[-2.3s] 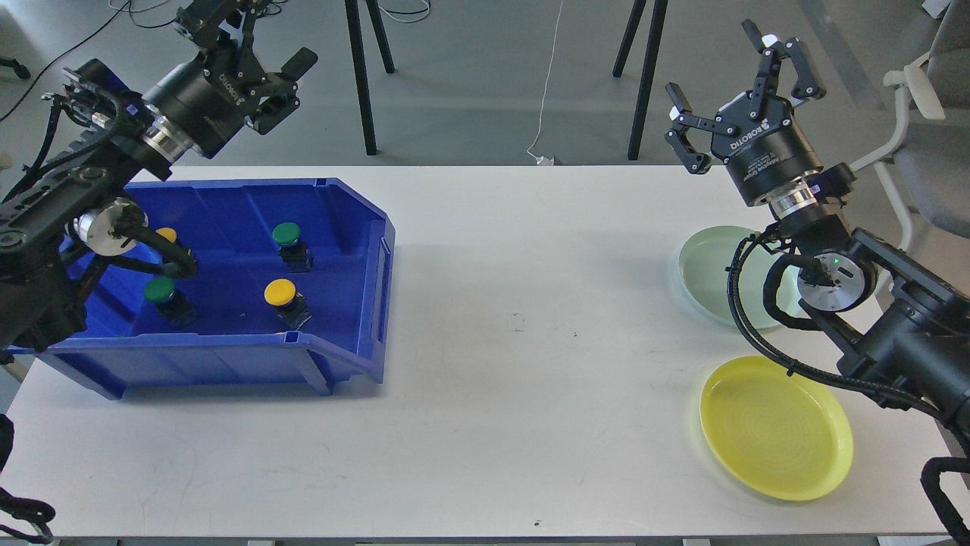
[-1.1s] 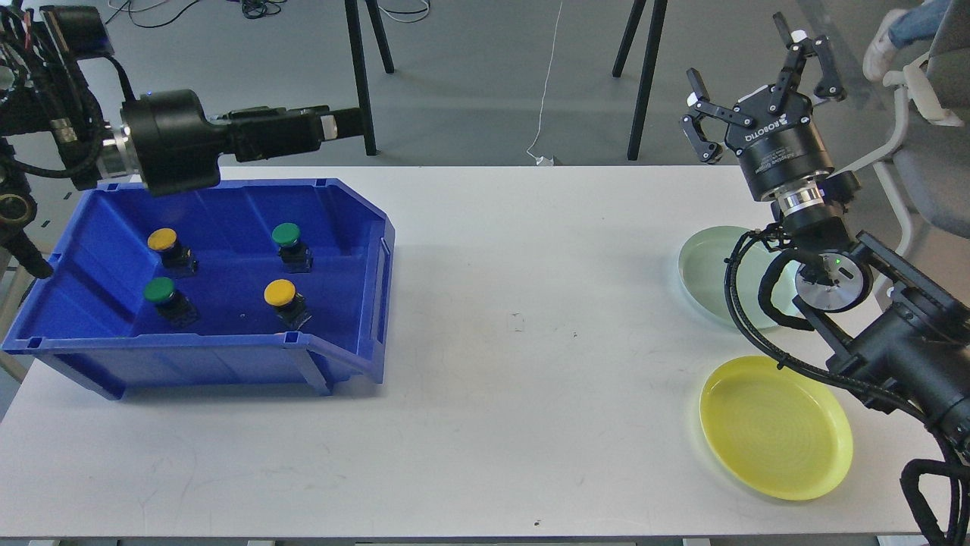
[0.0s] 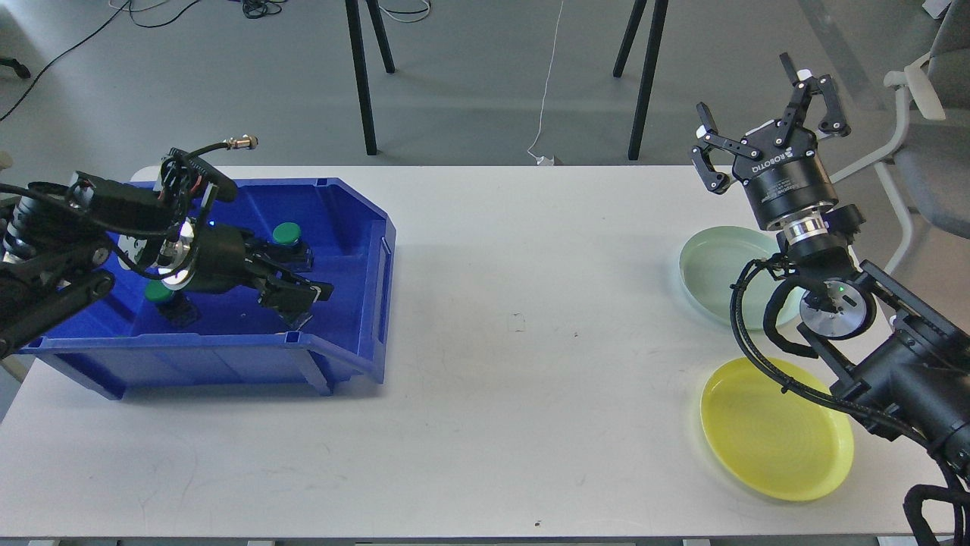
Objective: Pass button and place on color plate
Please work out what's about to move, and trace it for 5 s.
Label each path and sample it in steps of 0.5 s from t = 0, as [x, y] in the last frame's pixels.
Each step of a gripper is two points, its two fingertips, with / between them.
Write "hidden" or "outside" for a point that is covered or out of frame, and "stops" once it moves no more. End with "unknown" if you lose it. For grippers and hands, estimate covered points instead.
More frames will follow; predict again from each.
yellow push button: [286, 302] [286, 302] [290, 302] [300, 265] [337, 206] [462, 142] [495, 188] [490, 187] [489, 187] [484, 187] [633, 211]
robot's left gripper: [324, 290]/[285, 260] [322, 298]/[281, 271] [315, 303]/[282, 283] [293, 308]/[289, 305] [320, 139]/[316, 139] [460, 142]/[459, 147] [489, 180]/[488, 186] [483, 179]/[482, 185] [483, 179]/[482, 186] [474, 161]/[471, 205] [463, 145]/[466, 198]
robot's right gripper: [782, 57]/[705, 102] [788, 64]/[711, 107] [789, 74]/[711, 115] [787, 83]/[709, 123] [811, 81]/[731, 120] [692, 155]/[649, 208] [565, 161]/[534, 215] [529, 160]/[498, 215] [506, 170]/[499, 184] [492, 180]/[491, 180] [613, 173]/[613, 173]

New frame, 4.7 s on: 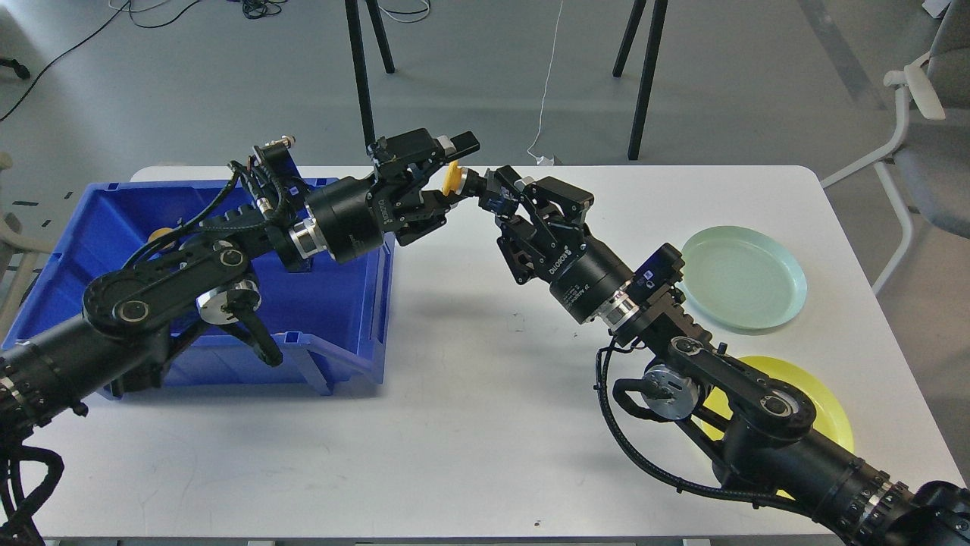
yellow push button: [480, 187] [747, 229] [827, 395] [770, 420] [744, 446] stops
green push button: hidden hidden hidden hidden [171, 300] [171, 300] [171, 300] [171, 300] [176, 304] [215, 314] [325, 335]
robot's left gripper: [467, 147]/[469, 200] [463, 146]/[466, 199] [464, 146]/[467, 199] [464, 148]/[467, 201] [418, 103]/[424, 159] [300, 182]/[257, 174] [178, 271]/[126, 240] [192, 283]/[140, 262] [197, 307]/[155, 290] [193, 313]/[153, 298] [189, 306]/[149, 292]
robot's right gripper: [492, 181]/[492, 181] [779, 237]/[779, 238] [849, 378]/[852, 388] [813, 372]/[821, 403] [855, 289]/[851, 324] [835, 224]/[791, 269] [836, 238]/[791, 284] [835, 245]/[790, 291] [828, 254]/[782, 301] stops

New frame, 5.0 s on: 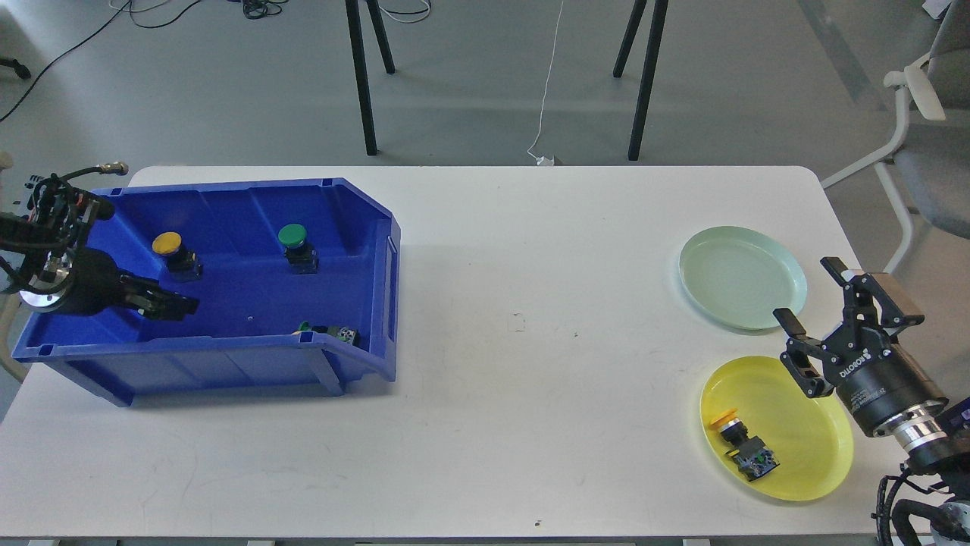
robot's left gripper: [189, 306]/[149, 292] [231, 278]/[193, 266] [282, 242]/[246, 230] [296, 259]/[260, 248] [315, 259]/[278, 250] [315, 259]/[277, 252] [312, 258]/[273, 252] [313, 256]/[270, 251] [314, 253]/[267, 248] [316, 247]/[269, 244] [322, 248]/[280, 245]
robot's right gripper: [826, 260]/[781, 306] [824, 263]/[779, 309] [827, 269]/[782, 316] [827, 271]/[782, 317] [827, 275]/[783, 322] [826, 278]/[781, 324] [825, 282]/[781, 329] [825, 284]/[780, 330] stops

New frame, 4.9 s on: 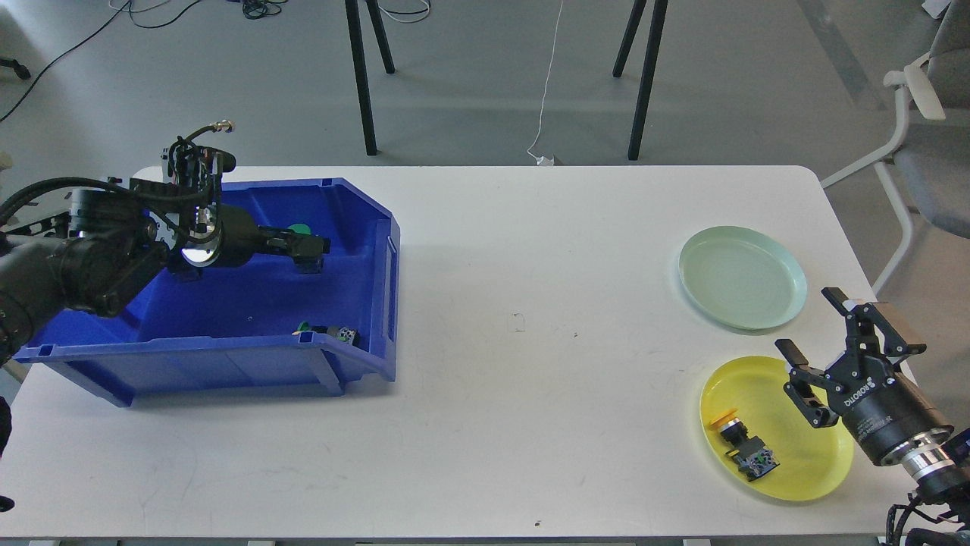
green push button: [303, 249] [304, 249] [311, 249] [305, 252] [288, 253] [285, 197] [400, 39] [454, 97] [469, 118] stops
robot's left gripper: [322, 248]/[280, 245] [319, 249]/[284, 246] [316, 248]/[299, 247] [310, 254]/[299, 253] [280, 251]/[269, 250] [260, 205]/[252, 203] [383, 41]/[381, 48] [441, 108]/[440, 116] [453, 120]/[453, 128] [455, 122]/[454, 130] [448, 126]/[447, 134]
robot's right gripper: [827, 290]/[783, 337] [829, 291]/[786, 338] [833, 295]/[790, 341] [834, 295]/[791, 341] [833, 296]/[789, 342] [832, 297]/[789, 343] [792, 195]/[744, 246] [651, 143]/[623, 196] [545, 124]/[527, 177] [492, 112]/[472, 167] [474, 109]/[461, 144]

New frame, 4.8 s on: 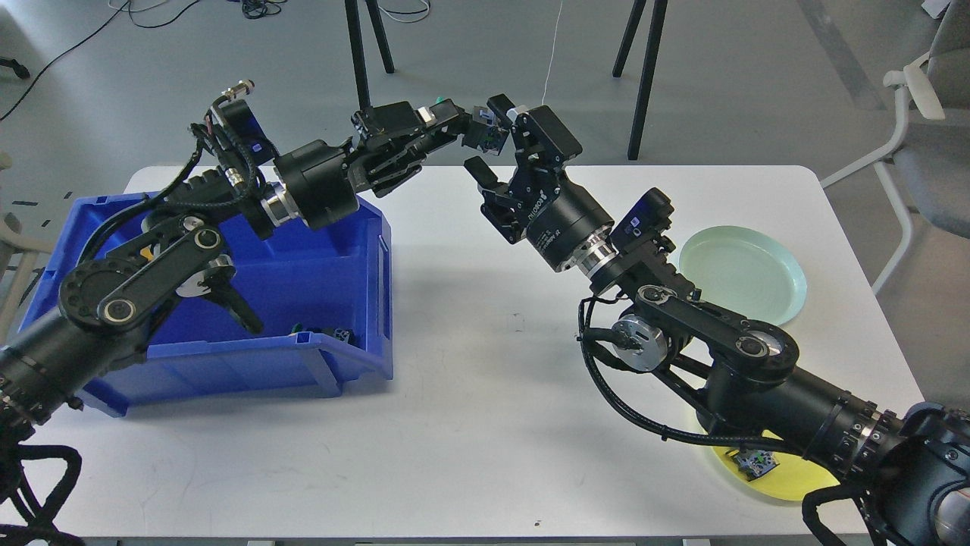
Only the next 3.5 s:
green push button: [470, 124] [465, 125] [460, 126] [455, 128] [479, 129] [613, 168] [795, 262] [773, 274]
robot's left gripper: [452, 125]/[451, 133] [445, 125]/[445, 133] [445, 123]/[444, 134] [442, 110]/[439, 141] [432, 103]/[431, 149] [401, 100]/[406, 151] [395, 113]/[400, 163] [392, 120]/[396, 169]
robot's right gripper: [489, 102]/[468, 156] [460, 130]/[458, 134] [458, 131]/[458, 131] [452, 133]/[452, 133] [454, 136]/[454, 136] [628, 147]/[628, 148] [802, 267]/[802, 268] [773, 267]/[772, 298]

